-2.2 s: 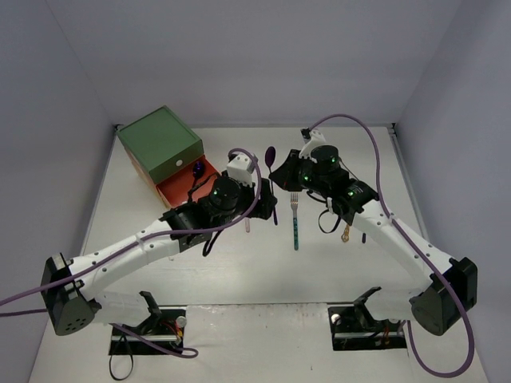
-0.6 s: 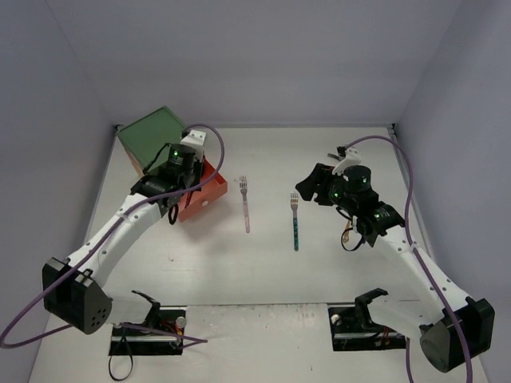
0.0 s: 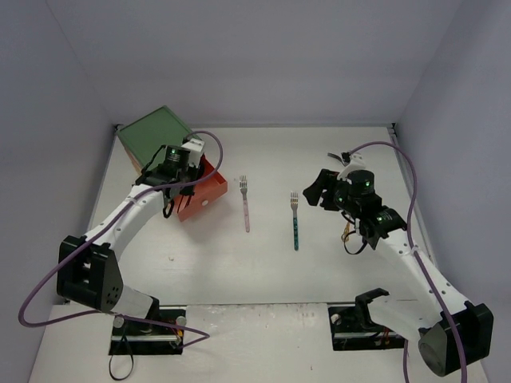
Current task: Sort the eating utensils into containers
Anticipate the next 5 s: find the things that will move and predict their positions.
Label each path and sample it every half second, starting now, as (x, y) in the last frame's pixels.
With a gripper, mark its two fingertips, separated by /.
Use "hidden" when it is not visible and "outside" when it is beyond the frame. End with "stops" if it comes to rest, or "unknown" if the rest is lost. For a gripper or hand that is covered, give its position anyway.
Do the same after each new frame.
gold spoon: (350, 213) (350, 213) (350, 213) (350, 213) (346, 211) (320, 199) (278, 185) (267, 189) (263, 191) (213, 177) hidden
robot's left gripper: (188, 186)/(188, 186) (183, 184)/(193, 187) (175, 174)/(190, 177) (161, 171)/(185, 175) (156, 172)/(181, 176) (189, 180)/(211, 185) (253, 205)/(273, 216) (268, 207)/(278, 211) (264, 208)/(264, 208) (205, 187)/(205, 187) (187, 193)/(187, 193)
robot's right gripper: (305, 192)/(319, 194) (321, 193)/(334, 197) (346, 208)/(356, 213) (347, 213)/(353, 216) (349, 208)/(349, 208) (314, 188)/(314, 188) (273, 182)/(273, 182) (268, 188)/(268, 188) (263, 189)/(273, 190) (288, 184)/(302, 186) (291, 192)/(306, 194)

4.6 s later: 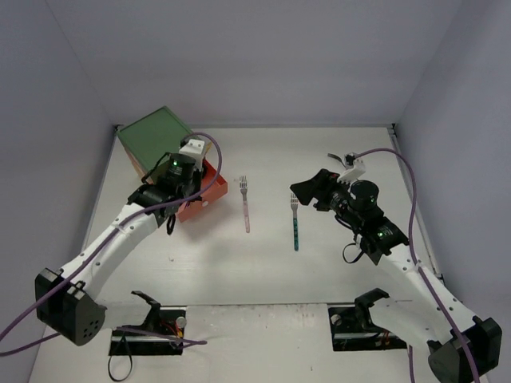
gold spoon: (195, 172) hidden hidden hidden (188, 184) (188, 184) (187, 184) (186, 183) hidden hidden hidden
red drawer: (192, 188) (192, 188) (192, 188) (192, 188) (192, 188) (192, 188) (191, 187) (187, 183) (181, 175) hidden hidden
robot's left gripper: (197, 187)/(197, 187) (187, 194)/(189, 195) (187, 173)/(197, 176) (205, 204)/(219, 203) (202, 209)/(215, 206) (203, 204)/(214, 200) (203, 206)/(211, 203) (203, 202)/(207, 200) (196, 194)/(199, 192) (187, 187)/(193, 184) (179, 182)/(190, 178)
robot's right gripper: (292, 186)/(306, 188) (291, 193)/(306, 194) (291, 196)/(306, 196) (291, 198)/(307, 198) (293, 204)/(309, 204) (294, 208)/(312, 207) (298, 209)/(316, 209) stops

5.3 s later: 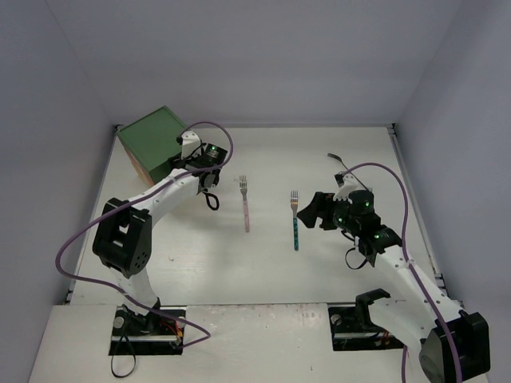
green drawer: (168, 153) (168, 153) (168, 153) (168, 153) (168, 153) (168, 153) (168, 153) (168, 153) (168, 153) (177, 161) (186, 169)
robot's left gripper: (177, 179)/(191, 174) (176, 181)/(193, 175) (179, 175)/(193, 169) (172, 168)/(185, 161) (173, 170)/(181, 165) (174, 169)/(182, 165) (173, 169)/(181, 164) (175, 165)/(181, 162) (178, 165)/(181, 163) (189, 175)/(192, 173) (206, 189)/(218, 184)

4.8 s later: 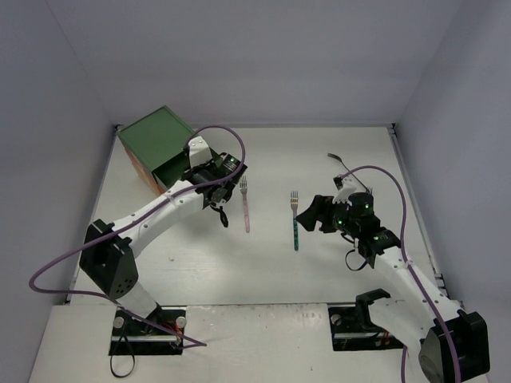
pink-handled fork: (245, 203) (245, 203) (245, 203) (245, 203) (245, 203) (245, 203) (245, 203) (245, 203) (245, 203) (252, 193) (259, 181)
robot's left gripper: (201, 184)/(206, 181) (206, 185)/(221, 181) (196, 168)/(211, 169) (207, 176)/(221, 179) (213, 178)/(226, 181) (206, 155)/(222, 157) (246, 165)/(264, 168) (247, 198)/(260, 199) (242, 209)/(252, 209) (251, 208)/(253, 208) (261, 210)/(262, 210)
robot's right gripper: (298, 217)/(314, 216) (298, 217)/(314, 216) (298, 217)/(314, 216) (297, 218)/(313, 218) (297, 219)/(312, 219) (299, 218)/(315, 218) (308, 212)/(325, 214) (314, 211)/(332, 214) stops

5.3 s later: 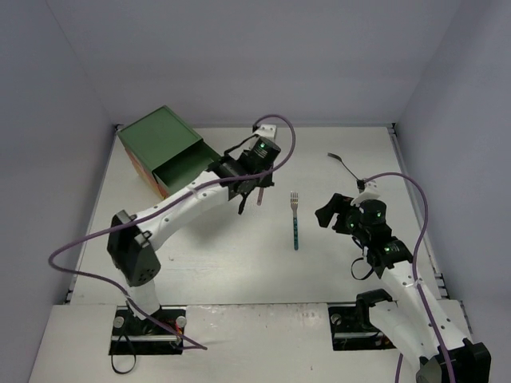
pink-handled fork: (264, 173) (240, 149) hidden (192, 169) hidden (192, 173) stops
teal-handled fork: (295, 221) (295, 221) (295, 221) (295, 221) (295, 221) (295, 221) (295, 221) (295, 221) (277, 185) (250, 142) (215, 140)
robot's left gripper: (264, 176)/(266, 177) (200, 151)/(201, 151) (187, 169)/(188, 169) (189, 176)/(190, 177) (189, 181)/(192, 181) (187, 162)/(199, 164) (163, 158)/(188, 160) (140, 185)/(166, 184) (122, 197)/(149, 193) (118, 197)/(145, 191) (116, 200)/(143, 192)
robot's right gripper: (317, 212)/(335, 215) (317, 212)/(335, 215) (316, 214)/(333, 217) (315, 214)/(332, 217) (314, 216)/(331, 219) (314, 218)/(331, 222) (296, 216)/(312, 217) (290, 221)/(301, 220) (294, 218)/(295, 218) (251, 141)/(252, 141) (201, 148)/(203, 148)

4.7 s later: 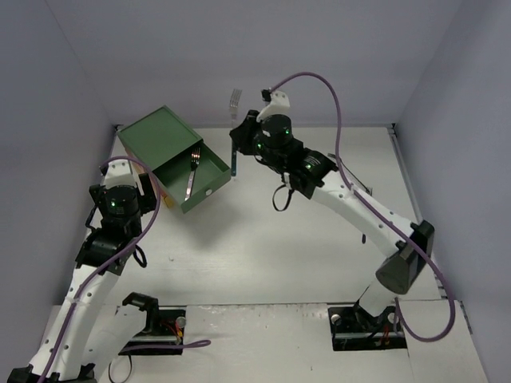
teal-handled fork: (234, 133) (206, 144) (189, 154) (187, 166) (186, 170) (186, 171) (186, 172) (186, 172) (189, 171) stops
robot's left gripper: (117, 198)/(144, 191) (116, 200)/(142, 192) (117, 200)/(142, 192) (118, 199)/(144, 192) (118, 199)/(144, 192) (154, 169)/(177, 169) (178, 164)/(193, 164) (185, 170)/(196, 171) (189, 166)/(191, 166) (195, 167)/(197, 168) (187, 169)/(195, 171)
robot's right gripper: (232, 131)/(233, 131) (196, 150)/(197, 151) (184, 152)/(185, 152) (182, 160)/(186, 161) (185, 160)/(193, 161) (235, 140)/(245, 140) (304, 158)/(316, 160) (308, 167)/(319, 168) (310, 168)/(321, 170) stops

